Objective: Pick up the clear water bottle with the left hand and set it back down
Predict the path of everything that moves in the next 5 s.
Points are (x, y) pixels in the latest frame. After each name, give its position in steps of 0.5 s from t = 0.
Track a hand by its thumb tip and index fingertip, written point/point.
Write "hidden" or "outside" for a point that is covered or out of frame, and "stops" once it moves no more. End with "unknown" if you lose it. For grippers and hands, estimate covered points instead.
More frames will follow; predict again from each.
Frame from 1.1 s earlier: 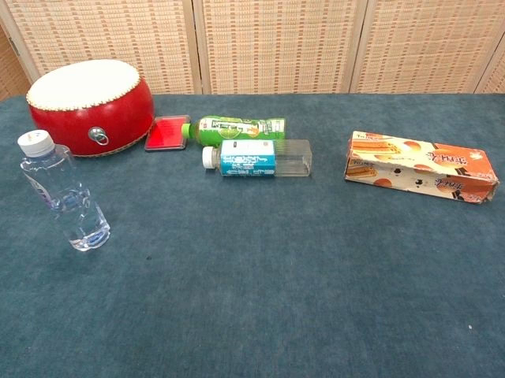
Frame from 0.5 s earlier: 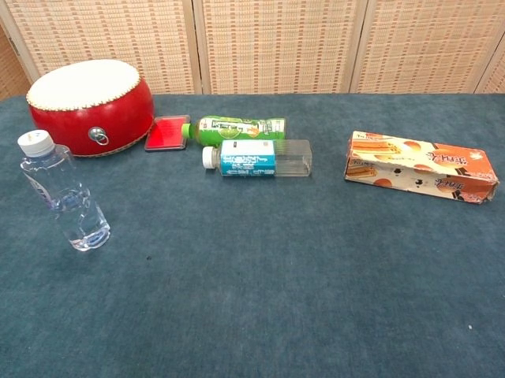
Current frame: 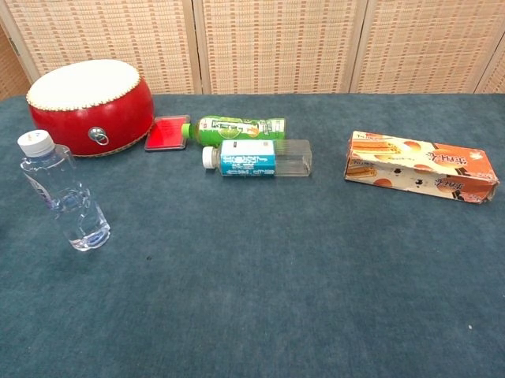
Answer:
clear water bottle with white cap: (66, 195) (66, 195) (67, 194) (69, 193) (69, 195) (71, 195) (70, 195) (36, 163) (2, 128) (30, 117) (2, 147)
left black robot hand: outside outside (20, 192)/(18, 135) (46, 188)/(38, 138) (56, 185)/(54, 135) (72, 180)/(69, 136) (74, 176)/(78, 152) (48, 148)/(53, 126) (17, 118)/(21, 93) (0, 85)/(3, 54) (17, 139)/(20, 114)

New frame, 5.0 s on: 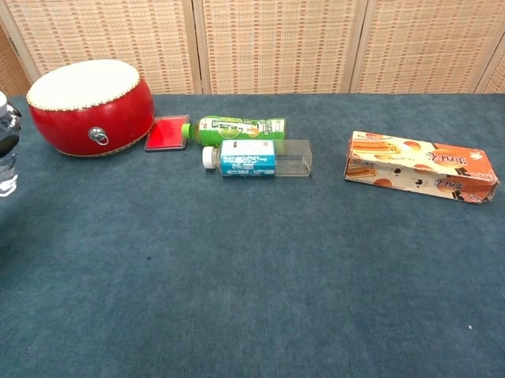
clear water bottle with white cap: (2, 147) (17, 146) (24, 135) (7, 126) (4, 107) (10, 117) (24, 145) (41, 178) (36, 177) (32, 177) (32, 177)
left black robot hand: (17, 139)/(20, 114) (29, 129)/(33, 108) (21, 104)/(27, 86) (28, 128)/(32, 107) outside (14, 88)/(18, 67) (33, 120)/(36, 102) (54, 158)/(54, 134) (44, 150)/(33, 97) (32, 130)/(24, 71) outside

